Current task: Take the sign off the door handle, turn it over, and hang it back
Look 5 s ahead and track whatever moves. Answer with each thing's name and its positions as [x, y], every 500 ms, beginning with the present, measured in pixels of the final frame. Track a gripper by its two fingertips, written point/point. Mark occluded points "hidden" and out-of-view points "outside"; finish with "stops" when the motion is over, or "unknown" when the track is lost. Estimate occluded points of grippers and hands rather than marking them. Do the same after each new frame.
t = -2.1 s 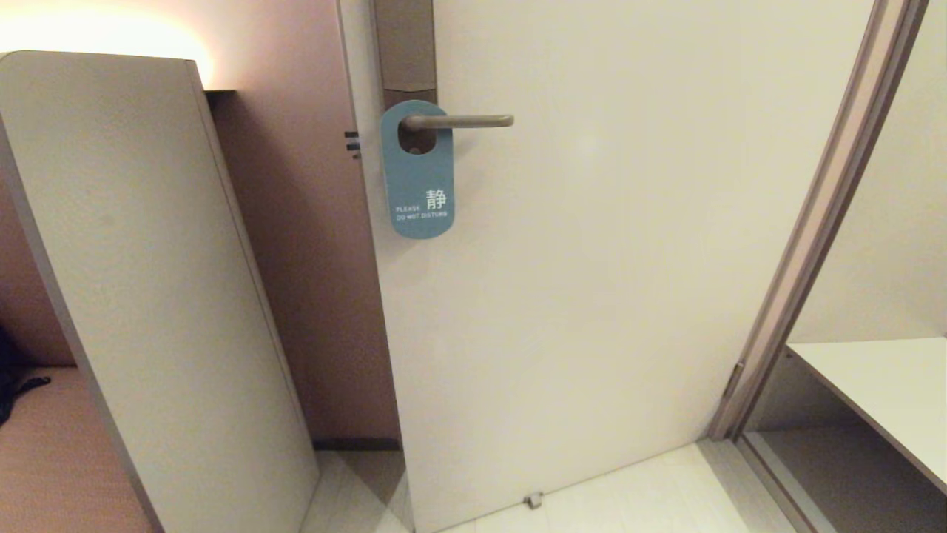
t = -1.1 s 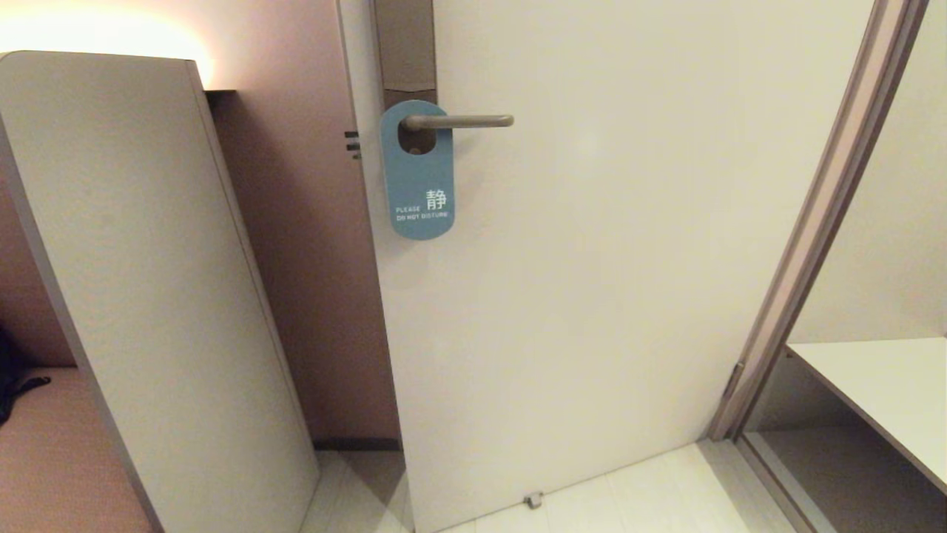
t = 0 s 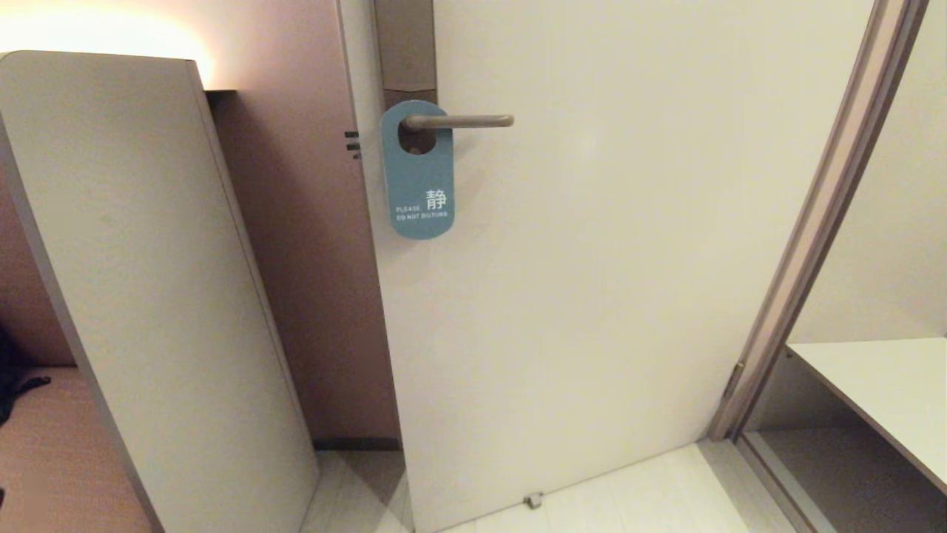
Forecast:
robot's left gripper: outside [81, 281]/[83, 281] [225, 193]/[226, 193] [299, 197]/[301, 197] [313, 206]/[315, 206] [299, 200]/[335, 201] [315, 198]/[363, 202] [347, 208]/[393, 215] [374, 206]/[414, 213] [385, 201]/[424, 209] [392, 205]/[428, 214]

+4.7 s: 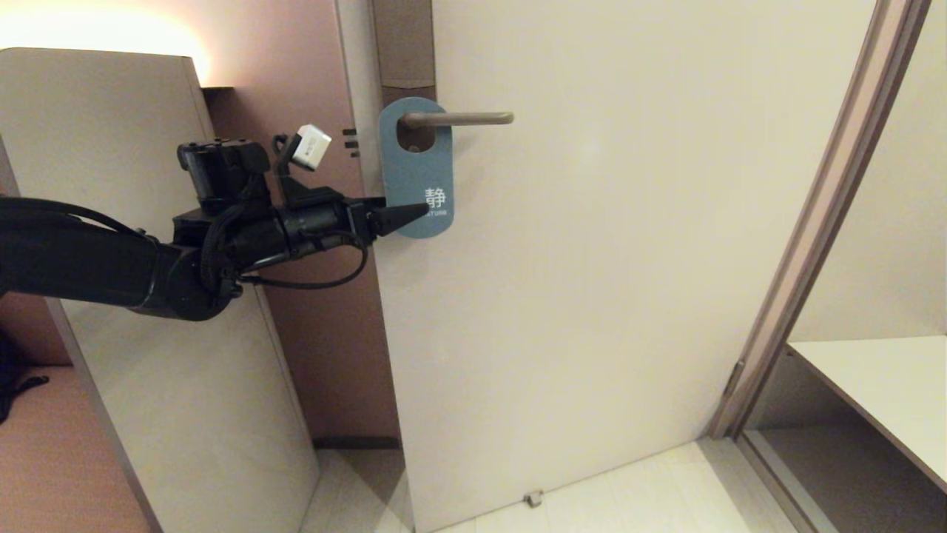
robot's left gripper: [388, 204]/[426, 212] [398, 201]/[435, 211] [404, 192]/[441, 202] [413, 185]/[450, 196] [423, 177]/[461, 187] [423, 180]/[462, 190] [430, 178]/[453, 184] [434, 173]/[435, 173] [433, 169]/[434, 169] [441, 164]/[442, 165] [440, 170]/[442, 170]

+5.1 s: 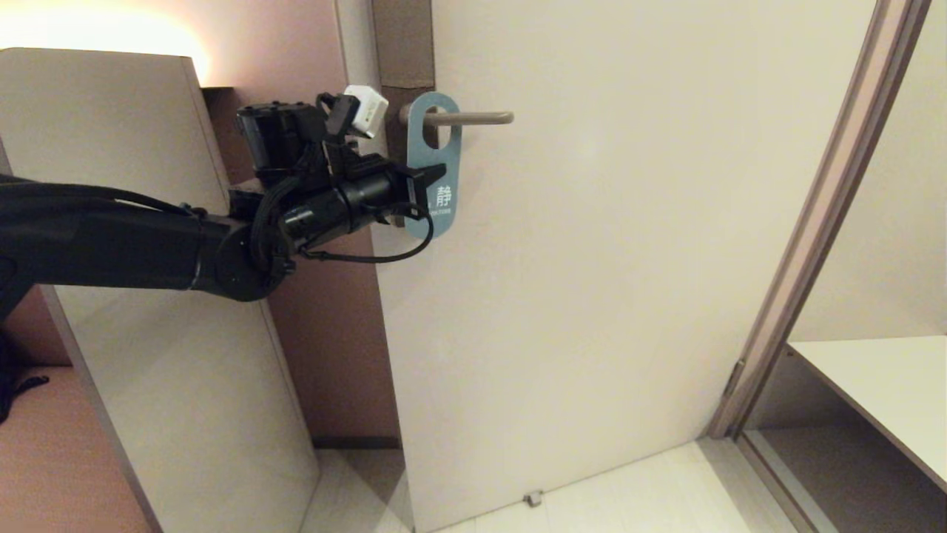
blue do-not-disturb sign: [434, 166] [438, 163] [444, 161] [452, 157] [463, 156] [475, 161] [480, 151] [486, 145] [497, 153] [511, 152] [528, 151]
robot's left gripper: [440, 171]/[442, 172] [443, 170]/[445, 170] [443, 164]/[445, 165] [455, 161]/[457, 161] [465, 157]/[467, 157] [476, 171]/[478, 172] [484, 161]/[486, 161] [494, 155]/[496, 155] [516, 159]/[518, 159] [526, 158]/[527, 159] [526, 158]/[528, 159]

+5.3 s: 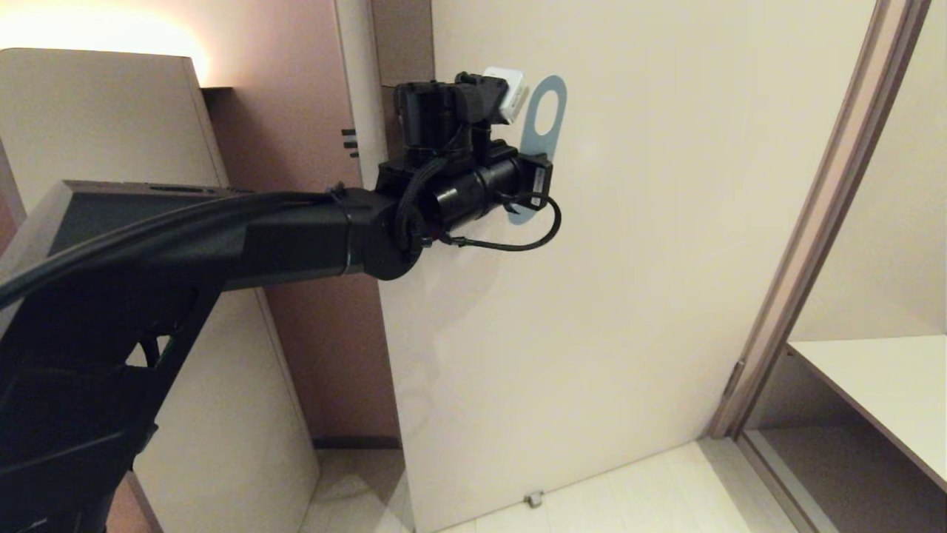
blue do-not-disturb sign: [537, 151] [600, 173] [682, 229] [720, 230] [708, 241] [680, 268] [653, 295] [651, 312] [667, 314] [678, 312] [688, 309]
robot's left gripper: [541, 159]/[543, 160] [599, 181]/[601, 182] [682, 244]/[685, 245] [721, 270]/[725, 272] [675, 262]/[679, 264] [660, 273]/[662, 275] [657, 311]/[659, 313] [654, 327]/[656, 328] [670, 332]/[672, 334] [687, 328]/[689, 330] [696, 324]/[698, 326]
robot's right gripper: outside outside outside outside outside outside outside outside outside [866, 438]/[867, 437] [819, 414]/[821, 411]

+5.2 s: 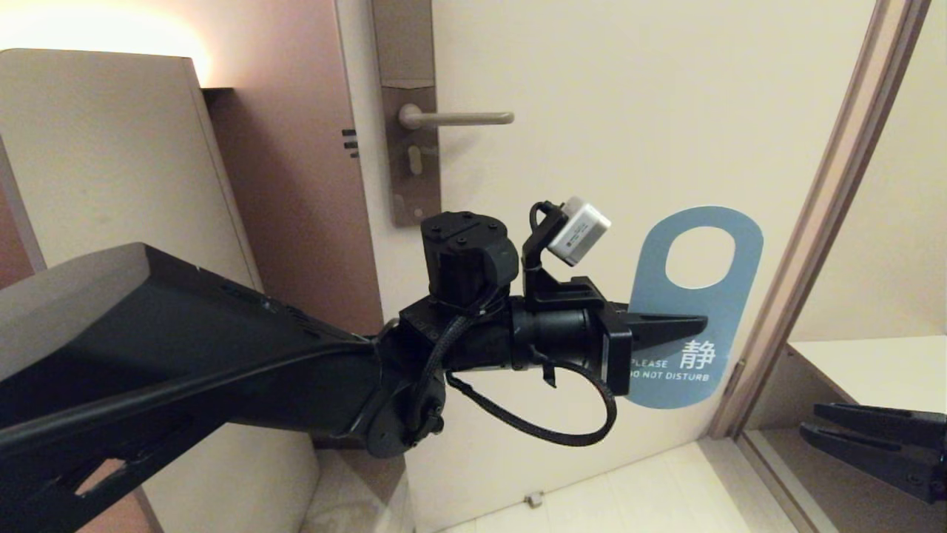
blue do-not-disturb sign: [692, 308] [691, 308] [690, 311] [697, 300] [714, 300] [730, 304] [735, 305] [737, 307] [735, 309] stops
robot's left gripper: [694, 324]/[696, 326] [692, 323]/[694, 324] [692, 326]/[694, 327] [700, 309]/[702, 310] [715, 322]/[718, 324] [734, 316]/[737, 318] [744, 325]/[747, 327] [741, 329]/[744, 330] stops
robot's right gripper: [800, 421]/[813, 402] [774, 439]/[803, 391] [743, 405]/[782, 349] [713, 423]/[744, 352] [701, 405]/[730, 331] [690, 416]/[710, 330] [689, 417]/[707, 329] [688, 423]/[706, 334] [686, 425]/[705, 336] [684, 425]/[703, 336] [686, 410]/[699, 349]

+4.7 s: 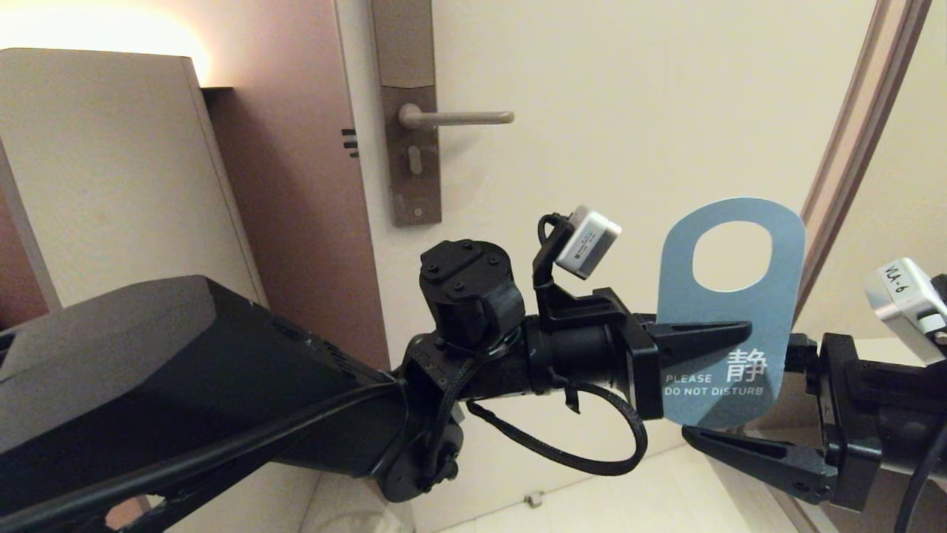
blue do-not-disturb sign: [729, 314] [731, 315] [737, 319] [738, 323] [738, 335] [743, 344] [746, 348] [743, 349] [740, 346] [740, 339] [741, 336]
robot's left gripper: [736, 331]/[738, 333] [737, 332]/[739, 334] [737, 332]/[739, 334] [738, 333]/[740, 335] [713, 326]/[761, 365] [691, 326]/[763, 386] [625, 328]/[690, 386] [491, 325]/[544, 373] [326, 300]/[391, 325] [151, 401]/[238, 416] [76, 469]/[180, 474]
robot's right gripper: [683, 425]/[702, 337] [688, 402]/[696, 362] [692, 383]/[693, 380] [693, 385]/[694, 381] [697, 394]/[697, 392] [702, 404]/[702, 401] [705, 408]/[706, 405] [703, 409]/[703, 406] [702, 405]/[703, 403] [702, 396]/[703, 394] [704, 392]/[704, 389]

